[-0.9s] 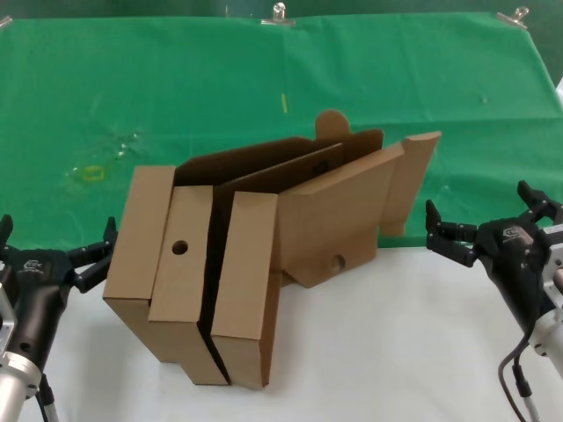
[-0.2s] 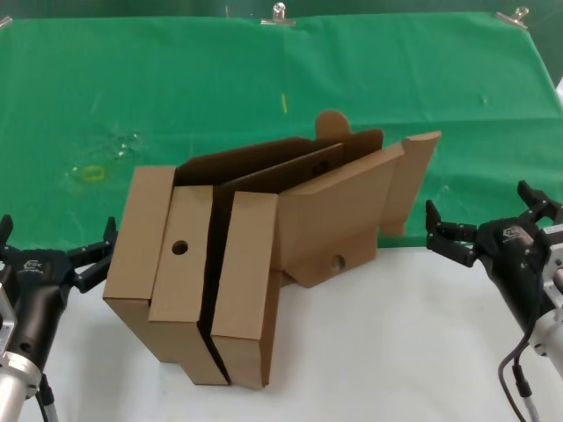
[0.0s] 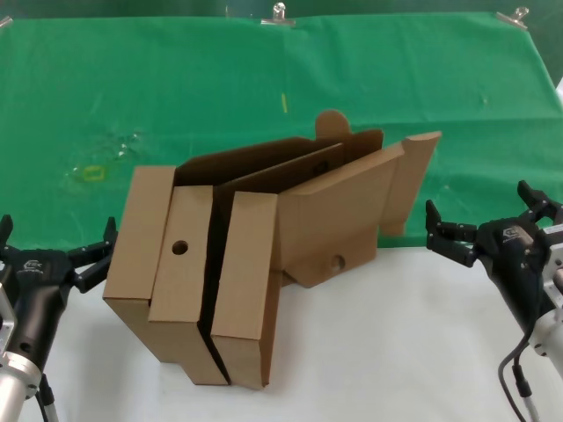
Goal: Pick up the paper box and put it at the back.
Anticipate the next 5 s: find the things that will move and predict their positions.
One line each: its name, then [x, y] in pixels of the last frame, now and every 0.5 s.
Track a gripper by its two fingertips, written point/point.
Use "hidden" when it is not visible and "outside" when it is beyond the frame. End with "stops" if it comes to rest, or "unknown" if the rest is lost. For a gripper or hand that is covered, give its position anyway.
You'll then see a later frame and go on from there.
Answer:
brown cardboard box with open lid: [301, 243] [301, 243] [301, 243] [301, 243] [301, 243] [301, 243] [301, 243] [301, 243] [301, 243] [303, 239] [344, 247]
left gripper: [7, 216]/[112, 218] [7, 216]/[112, 218] [7, 216]/[112, 218] [7, 216]/[112, 218] [8, 215]/[111, 217] [18, 210]/[107, 212] [34, 204]/[96, 205] [48, 202]/[84, 203] [61, 201]/[72, 201] stops
right gripper: [429, 201]/[522, 182] [429, 201]/[522, 182] [429, 201]/[522, 182] [429, 201]/[522, 182] [407, 230]/[496, 204] [277, 352]/[342, 278] [231, 394]/[279, 305] [227, 383]/[270, 320] [223, 372]/[262, 336] [223, 360]/[260, 352] [278, 401]/[317, 398]

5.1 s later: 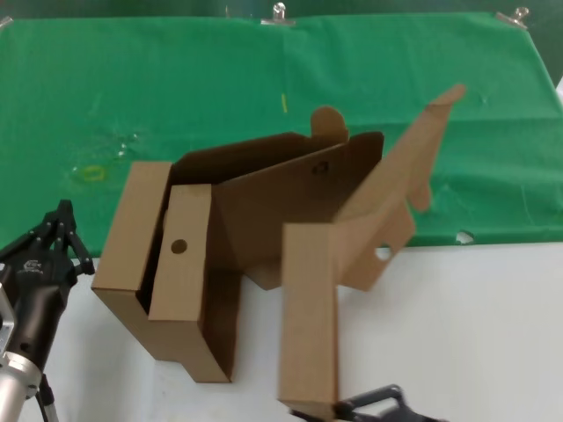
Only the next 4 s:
brown cardboard box with open lid: [354, 249] [508, 180] [508, 142] [472, 170] stops
left gripper: [63, 200]/[69, 200] [63, 200]/[69, 200] [63, 200]/[69, 200] [63, 200]/[69, 200] [63, 200]/[69, 200] [56, 200]/[77, 201] [39, 203]/[91, 204] [20, 209]/[104, 211] [9, 215]/[111, 216]
right gripper: [291, 411]/[331, 409] [483, 309]/[505, 306] [508, 265]/[502, 254] [490, 255]/[493, 242] [494, 265]/[508, 222] [476, 262]/[514, 196] [457, 252]/[515, 183] [442, 235]/[517, 178] [433, 219]/[519, 177]

